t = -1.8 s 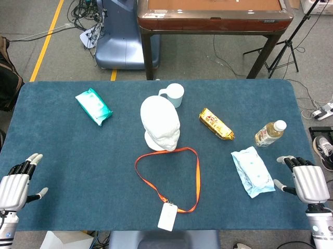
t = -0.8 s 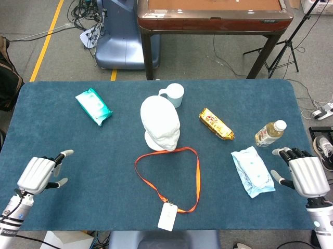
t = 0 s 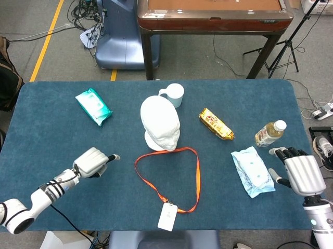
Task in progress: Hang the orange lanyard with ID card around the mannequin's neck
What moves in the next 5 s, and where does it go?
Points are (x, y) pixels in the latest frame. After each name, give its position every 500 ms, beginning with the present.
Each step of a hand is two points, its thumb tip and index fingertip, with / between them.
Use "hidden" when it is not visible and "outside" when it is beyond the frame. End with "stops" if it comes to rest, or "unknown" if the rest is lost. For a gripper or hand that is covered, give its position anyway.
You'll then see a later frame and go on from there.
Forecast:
orange lanyard with ID card: (169, 188) (169, 188) (169, 188) (165, 187) (159, 185) (156, 186) (155, 186) (155, 186) (155, 186) (154, 188) (154, 190)
left robot hand: (106, 167)/(119, 158) (125, 171)/(137, 163) (128, 174)/(139, 169) (120, 176)/(130, 171) (108, 176)/(117, 171) (104, 176)/(113, 170) (101, 176)/(111, 170) (101, 176)/(111, 170) (101, 176)/(110, 170) (98, 175)/(108, 169) (98, 176)/(111, 164)
right robot hand: (270, 169)/(270, 152) (274, 170)/(275, 153) (278, 171)/(279, 154) (277, 172)/(278, 155) (275, 173)/(276, 156) (255, 175)/(248, 160) (224, 177)/(213, 166) (203, 179)/(192, 171) (199, 179)/(190, 173) (204, 179)/(197, 174) (205, 178)/(196, 168)

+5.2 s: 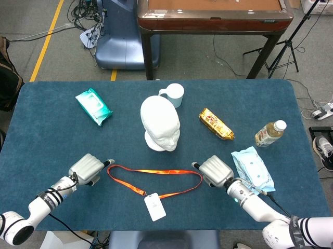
left robot hand: (99, 177)/(113, 162) (106, 177)/(117, 157) (115, 173)/(125, 160) (123, 172)/(131, 161) (125, 171)/(132, 162) (126, 171)/(129, 165) (125, 171)/(128, 166) (125, 171)/(128, 167) (126, 171)/(127, 168) stops
right robot hand: (204, 176)/(193, 165) (212, 180)/(199, 159) (221, 178)/(211, 159) (222, 176)/(213, 157) (224, 177)/(215, 158) (225, 178)/(217, 159) (226, 178)/(218, 159) (226, 178)/(218, 159) (226, 178)/(218, 159) (225, 179)/(216, 160) (215, 180)/(208, 164)

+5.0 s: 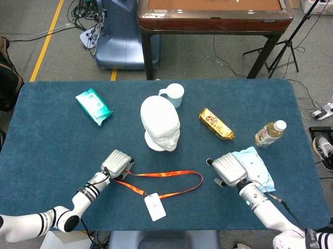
orange lanyard with ID card: (155, 191) (155, 191) (155, 191) (155, 191) (155, 191) (155, 191) (155, 191) (155, 191) (155, 192) (156, 188) (158, 172)
left robot hand: (127, 173)/(129, 170) (126, 173)/(127, 170) (125, 173)/(126, 170) (124, 174)/(126, 171) (124, 174)/(125, 171) (123, 174)/(124, 171) (123, 174)/(124, 171) (122, 174)/(123, 171) (125, 172)/(126, 169) (128, 163)/(129, 159) (127, 143)/(128, 139)
right robot hand: (215, 180)/(208, 164) (203, 177)/(197, 165) (195, 174)/(188, 163) (189, 176)/(183, 166) (185, 177)/(181, 169) (183, 177)/(180, 172) (182, 177)/(180, 173) (181, 176)/(180, 173) (181, 175)/(179, 171) (185, 163)/(184, 159) (192, 143)/(191, 138)

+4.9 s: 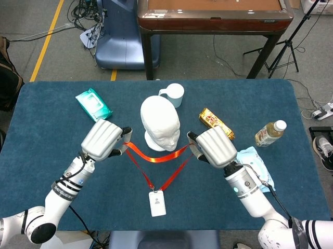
orange lanyard with ID card: (158, 177) (158, 151) (168, 153) (168, 147) (166, 137) (165, 130) (163, 127) (161, 125) (159, 128) (154, 134) (152, 137)
left robot hand: (126, 146)/(127, 142) (129, 130)/(130, 126) (144, 136)/(145, 132) (148, 122)/(149, 118) (145, 108)/(146, 103) (142, 96)/(142, 92) (138, 90)/(138, 86) (135, 87)/(135, 82) (134, 95)/(135, 58) (133, 96)/(133, 60) (129, 99)/(129, 63)
right robot hand: (191, 146)/(190, 142) (196, 128)/(196, 123) (208, 123)/(208, 119) (209, 111)/(209, 107) (205, 103)/(206, 98) (203, 97)/(204, 92) (200, 94)/(201, 90) (188, 92)/(189, 88) (185, 103)/(186, 67) (188, 103)/(189, 67) (191, 105)/(192, 67)

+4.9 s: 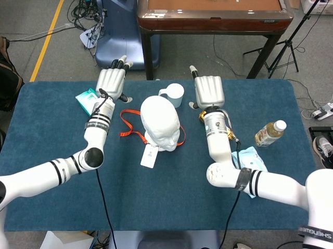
left robot hand: (131, 99)/(132, 63) (121, 101)/(120, 63) (94, 106)/(88, 67) (84, 127)/(81, 89) (75, 144)/(74, 107) (76, 159)/(80, 127) (78, 172)/(88, 143) (90, 175)/(103, 153) (111, 168)/(125, 155) (124, 161)/(137, 148) (132, 156)/(144, 143)
right robot hand: (190, 104)/(191, 66) (198, 110)/(196, 72) (217, 125)/(213, 86) (239, 143)/(234, 105) (263, 160)/(262, 123) (267, 173)/(267, 138) (266, 181)/(266, 146) (263, 181)/(262, 146) (265, 180)/(264, 145) (267, 180)/(267, 144) (269, 180)/(271, 145)

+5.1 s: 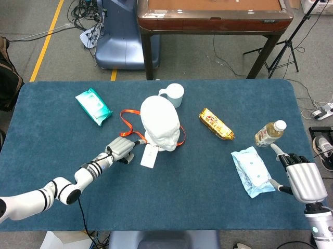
orange lanyard with ID card: (152, 137) (152, 139) (152, 141) (152, 141) (152, 142) (152, 145) (151, 146) (151, 146) (150, 147) (149, 151) (149, 151)
left robot hand: (133, 155)/(146, 142) (137, 160)/(150, 147) (138, 168)/(152, 155) (137, 172)/(151, 160) (135, 179)/(151, 167) (137, 180)/(153, 168) (142, 172)/(158, 159) (143, 169)/(157, 156) (138, 173)/(152, 160) (135, 181)/(150, 169) (131, 180)/(147, 166)
right robot hand: (270, 180)/(272, 145) (272, 180)/(275, 145) (273, 181)/(275, 145) (274, 181)/(276, 146) (274, 182)/(276, 146) (273, 181)/(275, 145) (273, 181)/(276, 145) (275, 181)/(279, 145) stops

